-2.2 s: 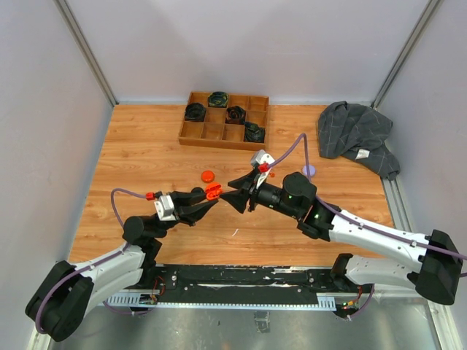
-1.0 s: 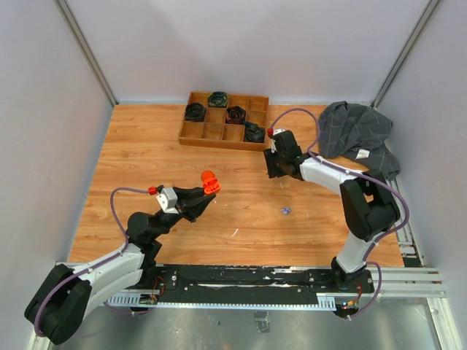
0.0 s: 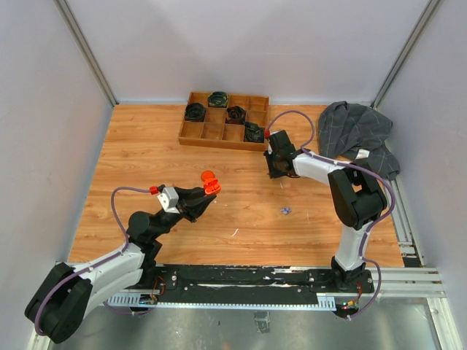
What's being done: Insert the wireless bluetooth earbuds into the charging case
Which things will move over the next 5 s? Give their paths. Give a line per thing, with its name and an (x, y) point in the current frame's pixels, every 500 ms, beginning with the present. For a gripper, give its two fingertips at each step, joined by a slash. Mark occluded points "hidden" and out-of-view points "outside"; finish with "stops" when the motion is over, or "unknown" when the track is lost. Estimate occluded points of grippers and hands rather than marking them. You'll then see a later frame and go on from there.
orange charging case: (212, 187) (214, 190) (216, 193) (219, 196) (220, 196) (220, 196) (219, 196) (219, 195) (218, 194) (216, 192) (212, 189)
robot's left gripper: (212, 189)/(215, 194) (214, 191)/(217, 196) (217, 195)/(219, 200) (219, 200)/(222, 205) (220, 201)/(222, 206) (220, 201)/(222, 206) (220, 200)/(222, 206) (219, 199)/(221, 204) (218, 197)/(221, 202) (218, 197)/(220, 202) (212, 192)/(216, 195)
robot's right gripper: (271, 174)/(275, 174) (275, 165)/(279, 163) (261, 167)/(263, 163) (235, 187)/(235, 182) (223, 200)/(221, 196) (222, 197)/(220, 194) (221, 198)/(220, 194) (221, 199)/(219, 195) (221, 205)/(218, 200) (219, 209)/(216, 201) (233, 196)/(235, 183)

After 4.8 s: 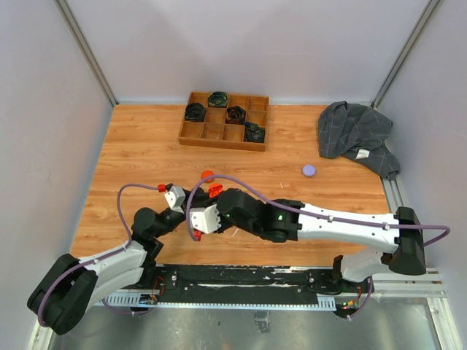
orange charging case: (215, 191) (207, 186) (199, 181) (193, 178) stops
robot's left gripper: (216, 194)/(219, 199) (207, 189)/(211, 192) (198, 183)/(202, 185) (194, 181)/(199, 183) stops
robot's right gripper: (223, 204)/(221, 192) (244, 195)/(250, 184) (241, 208)/(247, 198) (229, 199)/(235, 189) (233, 199)/(240, 189) (238, 200)/(244, 190) (238, 200)/(244, 190) (234, 204)/(238, 195) (233, 207)/(236, 200) stops

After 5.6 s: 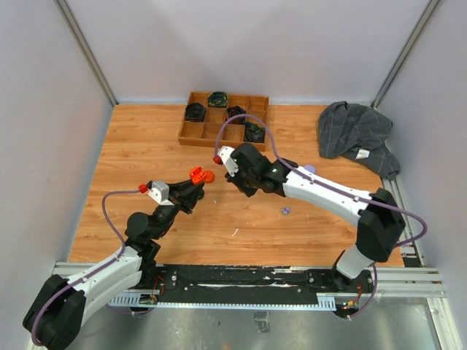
orange charging case: (197, 175) (205, 180) (210, 186) (210, 187) (210, 187) (213, 189) (218, 195) (221, 198) stops
robot's left gripper: (199, 178)/(203, 181) (207, 183)/(211, 188) (212, 188)/(215, 193) (212, 188)/(216, 194) (212, 188)/(215, 194) (214, 189)/(217, 195) (219, 196)/(221, 202) (222, 202)/(224, 207) (221, 200)/(223, 206) (221, 201)/(223, 206) (224, 206)/(226, 211)
robot's right gripper: (240, 189)/(243, 186) (228, 181)/(231, 178) (213, 186)/(215, 182) (206, 187)/(209, 183) (207, 189)/(210, 185) (206, 198)/(213, 184) (225, 202)/(231, 174) (221, 215)/(220, 187) (225, 217)/(222, 191) (231, 215)/(229, 188) (227, 218)/(224, 192)

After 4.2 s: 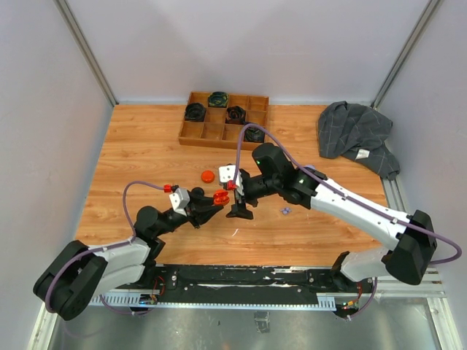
orange charging case: (220, 198) (222, 200) (223, 203) (223, 203) (218, 195) (209, 199) (205, 202) (205, 197) stops
robot's left gripper: (221, 200)/(223, 205) (223, 203)/(225, 208) (224, 205)/(226, 211) (223, 204)/(225, 209) (219, 195)/(222, 198) (206, 204)/(210, 203) (205, 206)/(208, 203) (198, 197)/(208, 188) (183, 197)/(200, 187) (174, 192)/(193, 185) (178, 192)/(197, 188)
robot's right gripper: (226, 216)/(223, 189) (231, 215)/(229, 188) (226, 221)/(222, 196) (229, 222)/(224, 199) (238, 212)/(242, 188) (257, 198)/(274, 179) (268, 186)/(290, 172) (270, 184)/(293, 170) (272, 185)/(297, 171) (292, 169)/(318, 163) (304, 166)/(327, 166)

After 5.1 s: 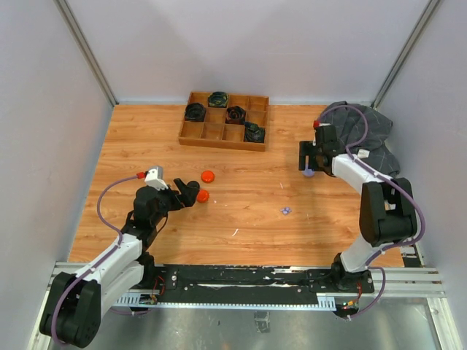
purple charging case: (309, 171) (309, 171) hidden hidden hidden hidden hidden hidden hidden (221, 195) (221, 199)
robot's left gripper: (178, 192)/(197, 188) (178, 191)/(197, 188) (183, 190)/(201, 189) (197, 196)/(212, 198) (208, 199)/(220, 202) (215, 197)/(223, 203) (221, 203)/(225, 207) (223, 206)/(225, 208) (224, 205)/(225, 207) (223, 201)/(224, 205) (222, 197)/(223, 203)
robot's right gripper: (303, 166)/(324, 166) (300, 171)/(315, 172) (300, 172)/(312, 173) (276, 177)/(287, 172) (250, 189)/(257, 178) (236, 205)/(236, 191) (226, 209)/(224, 195) (223, 211)/(220, 197) (225, 211)/(221, 191) (233, 201)/(235, 177) (228, 200)/(234, 174)

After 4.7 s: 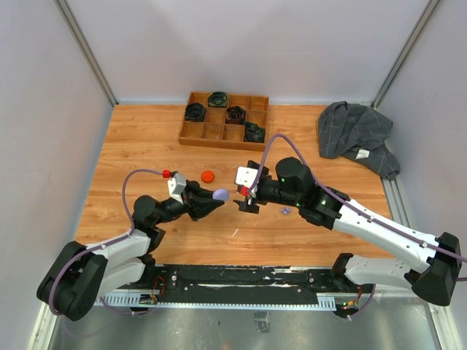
purple charging case: (221, 195) (221, 202) (221, 206) (222, 206) (222, 205) (221, 202) stops
robot's left gripper: (222, 196)/(224, 201) (223, 203)/(224, 209) (223, 206)/(224, 212) (223, 205)/(224, 211) (223, 207)/(224, 213) (220, 201)/(222, 208) stops
robot's right gripper: (233, 200)/(238, 174) (226, 205)/(230, 179) (222, 209)/(225, 184) (224, 204)/(229, 180) (228, 195)/(236, 171) (257, 192)/(274, 177) (283, 202)/(298, 196) (286, 209)/(294, 207) (287, 210)/(292, 208) (284, 205)/(288, 204) (283, 200)/(289, 197)

